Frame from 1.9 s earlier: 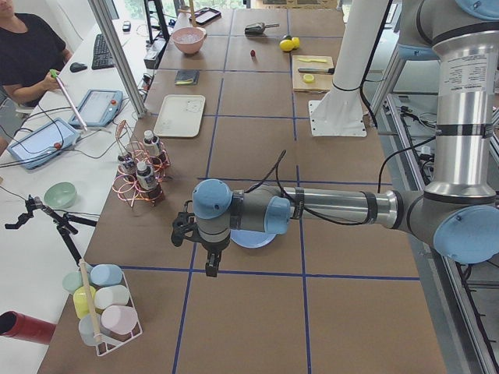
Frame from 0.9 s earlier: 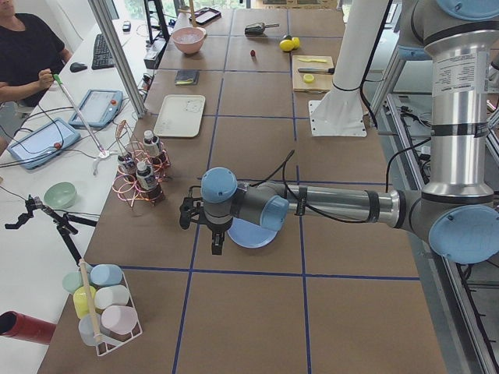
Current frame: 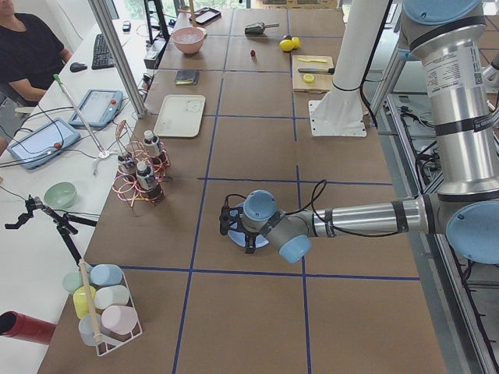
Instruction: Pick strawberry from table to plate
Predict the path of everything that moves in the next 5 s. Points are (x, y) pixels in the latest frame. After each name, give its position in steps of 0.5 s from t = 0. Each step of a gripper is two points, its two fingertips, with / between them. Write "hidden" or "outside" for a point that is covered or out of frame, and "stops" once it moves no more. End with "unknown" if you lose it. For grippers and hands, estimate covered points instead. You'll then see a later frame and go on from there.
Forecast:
blue plate: (253, 230) (252, 225) (252, 223) (251, 222) (251, 217) (252, 192) (249, 152) (246, 112) (254, 110) (258, 111) (258, 111)
robot's left gripper: (248, 249)/(250, 225) (248, 255)/(250, 232) (249, 255)/(251, 233) (251, 253)/(252, 236) (252, 244)/(252, 241) (246, 214)/(246, 212) (226, 153)/(226, 152) (251, 125)/(251, 124) (262, 123)/(262, 123) (262, 123)/(260, 118) (250, 126)/(245, 110)
robot's right gripper: (242, 4)/outside (242, 4)/outside (241, 4)/outside (242, 4)/outside (240, 3)/outside (236, 2)/outside (235, 8)/(234, 3) (230, 21)/(231, 17) (231, 28)/(233, 23) (233, 33)/(235, 28) (240, 45)/(242, 39)

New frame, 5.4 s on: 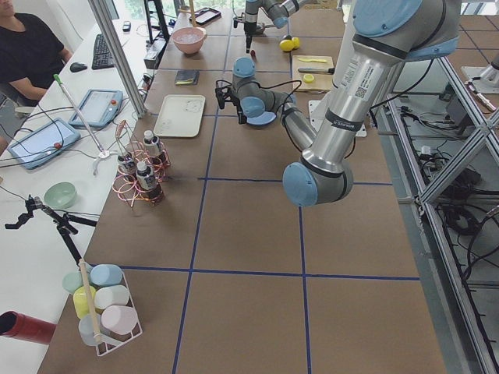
small red strawberry: (253, 54) (253, 54) (253, 54) (252, 61) (250, 72) (249, 83) (253, 98) (258, 110) stops
robot's left gripper: (241, 124)/(236, 107) (238, 124)/(233, 107) (235, 125)/(230, 108) (227, 136)/(224, 119) (216, 163)/(218, 145) (203, 190)/(210, 171) (198, 201)/(206, 182) (198, 203)/(206, 184) (197, 204)/(205, 185) (196, 205)/(204, 186) (196, 220)/(206, 199)
robot's right gripper: (249, 54)/(249, 47) (253, 57)/(253, 51) (253, 56)/(253, 54) (247, 58)/(247, 56) (242, 74)/(242, 72) (251, 93)/(251, 90) (256, 108)/(256, 104) (258, 113)/(258, 110) (258, 115)/(258, 107) (251, 94)/(251, 84) (239, 57)/(238, 47)

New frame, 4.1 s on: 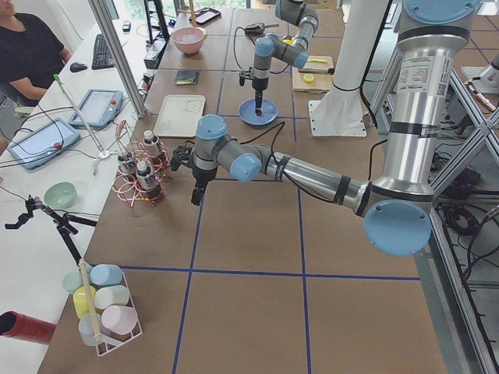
robot's left gripper: (197, 204)/(205, 185) (197, 207)/(205, 188) (195, 224)/(206, 203) (195, 250)/(207, 226) (195, 257)/(208, 232) (201, 263)/(213, 238) (205, 269)/(215, 243) (207, 272)/(216, 245) (210, 278)/(216, 250) stops
robot's right gripper: (258, 114)/(258, 105) (249, 86)/(249, 76) (237, 49)/(235, 40) (235, 19)/(232, 12) (241, 7)/(240, 1) (247, 6)/(246, 1) stops

